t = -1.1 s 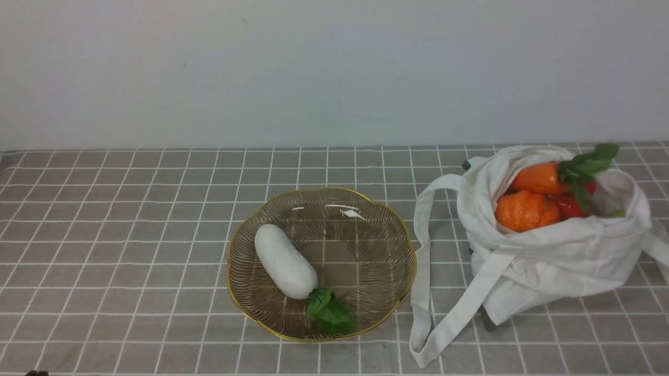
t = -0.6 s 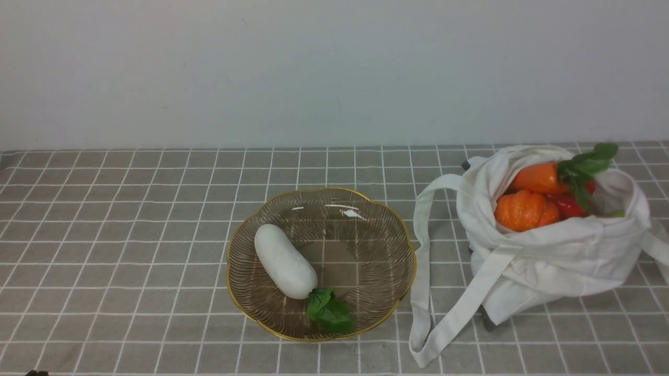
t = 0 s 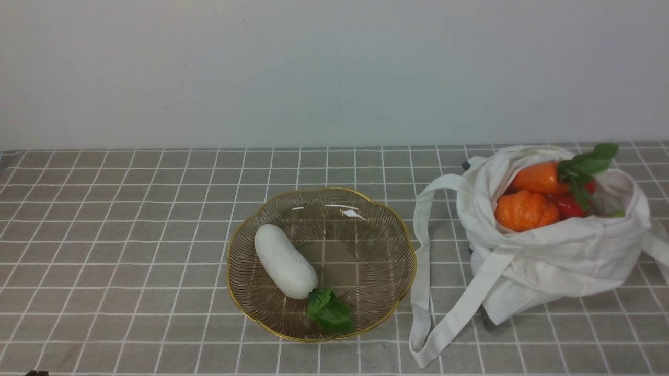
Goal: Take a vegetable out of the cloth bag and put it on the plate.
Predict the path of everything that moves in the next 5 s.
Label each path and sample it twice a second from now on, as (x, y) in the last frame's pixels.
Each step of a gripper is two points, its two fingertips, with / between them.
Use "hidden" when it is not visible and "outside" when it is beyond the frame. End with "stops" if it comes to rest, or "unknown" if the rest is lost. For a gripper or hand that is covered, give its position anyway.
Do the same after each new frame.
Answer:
orange carrot with green leaves: (556, 176) (556, 176) (556, 176) (556, 176) (556, 176) (556, 177) (554, 179) (608, 84) (433, 197) (367, 251) (342, 274)
robot's right gripper: outside outside outside outside (653, 182)/(654, 182) (560, 148)/(590, 152) (530, 181)/(565, 187) (609, 90)/(640, 95) (430, 198)/(456, 193) (350, 216)/(384, 211) (453, 129)/(468, 122)

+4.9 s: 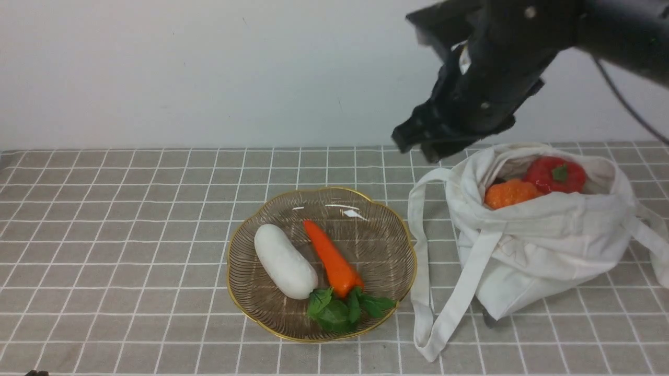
robot's right gripper: (431, 153)/(456, 141) (635, 77)/(635, 77) outside outside outside outside stops

